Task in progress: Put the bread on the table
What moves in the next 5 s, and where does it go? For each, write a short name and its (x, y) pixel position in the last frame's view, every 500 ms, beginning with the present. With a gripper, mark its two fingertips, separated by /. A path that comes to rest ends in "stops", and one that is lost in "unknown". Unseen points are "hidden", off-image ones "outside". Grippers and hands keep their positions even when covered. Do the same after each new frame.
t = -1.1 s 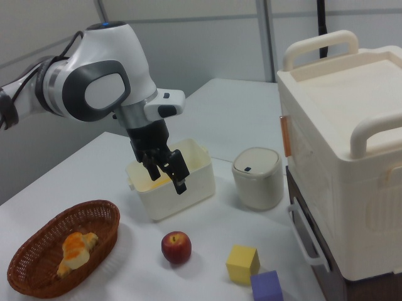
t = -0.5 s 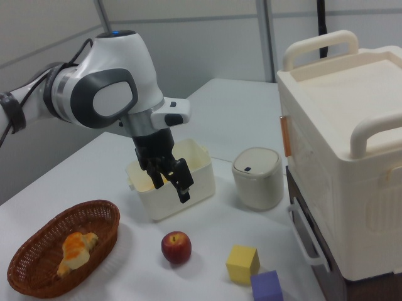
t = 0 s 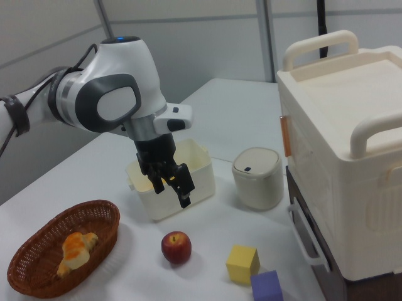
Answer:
orange-topped ridged bread: (75, 250) (75, 250) (75, 250) (75, 250) (75, 250) (75, 250) (76, 250) (75, 246) (79, 235) (120, 229) (173, 252)
gripper: (186, 205)/(162, 193) (187, 207)/(163, 195) (187, 209)/(163, 197) (184, 213)/(160, 200) (149, 205)/(122, 199) (93, 211)/(64, 211) (79, 241)/(49, 247) (96, 248)/(71, 256) (87, 231)/(71, 236) (136, 230)/(119, 231) (188, 233)/(165, 229)

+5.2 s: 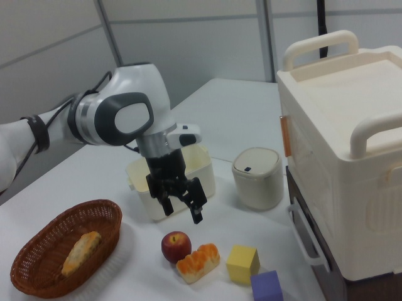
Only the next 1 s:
gripper: (199, 221)/(172, 214) (181, 197)/(155, 186) (178, 195)/(153, 183)

